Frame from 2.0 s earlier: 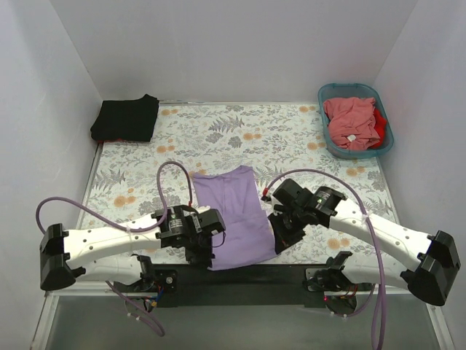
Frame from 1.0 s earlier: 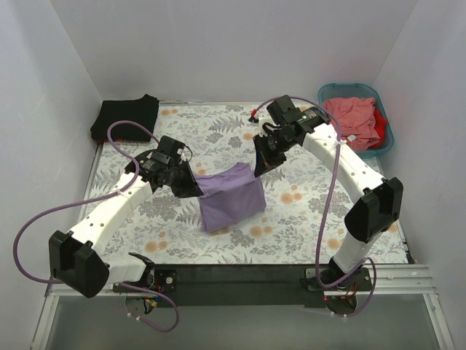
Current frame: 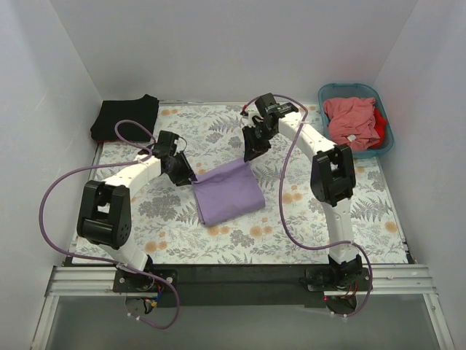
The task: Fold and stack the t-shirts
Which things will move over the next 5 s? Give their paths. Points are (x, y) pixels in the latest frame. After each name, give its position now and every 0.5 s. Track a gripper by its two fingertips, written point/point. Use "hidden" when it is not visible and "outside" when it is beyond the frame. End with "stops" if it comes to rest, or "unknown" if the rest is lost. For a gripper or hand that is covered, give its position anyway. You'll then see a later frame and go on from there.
robot's left gripper: (195, 181)/(197, 177) (193, 180)/(199, 168) (203, 174)/(203, 172) (205, 161)/(207, 156) (220, 175)/(222, 169) (211, 210)/(212, 208) (184, 197)/(191, 183) (172, 189)/(181, 175) (177, 190)/(185, 177) (197, 167)/(200, 160) (197, 161)/(198, 157)
robot's right gripper: (245, 159)/(248, 159) (248, 164)/(256, 162) (226, 161)/(230, 161) (241, 151)/(245, 153) (240, 172)/(243, 173) (251, 196)/(254, 198) (215, 188)/(217, 188) (215, 198)/(218, 200) (222, 194)/(225, 196) (234, 157)/(236, 159) (238, 153)/(240, 156)

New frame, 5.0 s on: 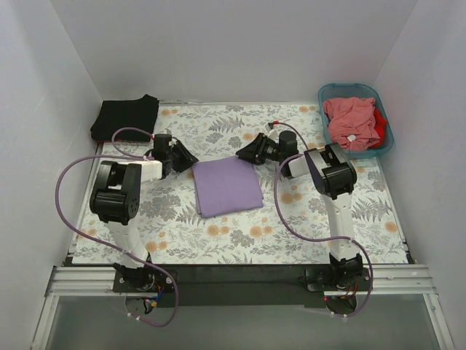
purple t-shirt: (228, 186) (228, 186) (228, 186) (228, 186) (228, 186) (229, 185) (230, 184) (231, 184) (230, 183) (226, 181) (211, 171)
robot's left gripper: (197, 161)/(198, 157) (193, 160)/(194, 153) (169, 166)/(175, 147) (161, 191)/(167, 171) (157, 195)/(165, 172) (155, 199)/(160, 175) (174, 202)/(176, 178) (198, 200)/(195, 177) (207, 195)/(205, 180) (204, 192)/(204, 192) (192, 164)/(192, 164)
robot's right gripper: (237, 151)/(240, 155) (242, 149)/(246, 152) (220, 174)/(230, 169) (200, 214)/(208, 203) (201, 216)/(206, 207) (205, 209)/(205, 209) (212, 202)/(212, 202) (212, 202)/(212, 202) (211, 200)/(211, 200) (208, 204)/(213, 199) (224, 203)/(240, 190)

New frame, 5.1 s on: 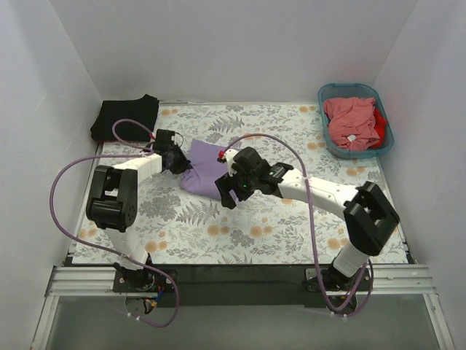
purple t-shirt: (210, 170) (193, 142) (173, 119) (158, 112) (141, 109) (135, 114) (130, 114) (127, 113) stops
robot's left gripper: (193, 166)/(193, 166) (174, 127)/(174, 127) (160, 101)/(160, 101) (141, 99)/(141, 99) (124, 98)/(124, 98) (114, 110)/(114, 110) (107, 105)/(107, 105) (104, 110)/(105, 109) (96, 115)/(110, 105) (116, 119)/(128, 102) (142, 126)/(149, 101)
robot's right gripper: (222, 204)/(238, 191) (252, 202)/(272, 189) (253, 206)/(274, 194) (250, 207)/(270, 195) (246, 206)/(265, 194) (243, 207)/(263, 196) (243, 208)/(263, 197) (243, 209)/(263, 197) (244, 209)/(263, 198) (258, 191)/(281, 181) (300, 163)/(329, 161)

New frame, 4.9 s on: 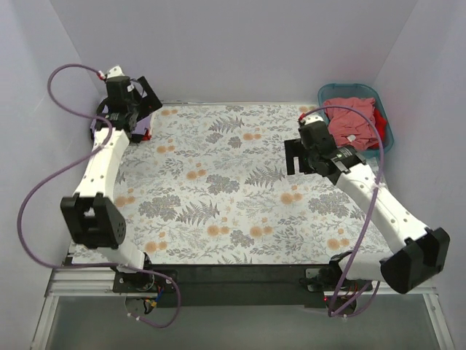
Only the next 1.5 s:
robot's left gripper: (146, 117)/(155, 94) (118, 147)/(122, 120) (120, 154)/(128, 128) (123, 159)/(132, 134)
robot's right gripper: (291, 166)/(318, 163) (325, 161)/(356, 163) (332, 166)/(364, 170) (331, 164)/(362, 167)

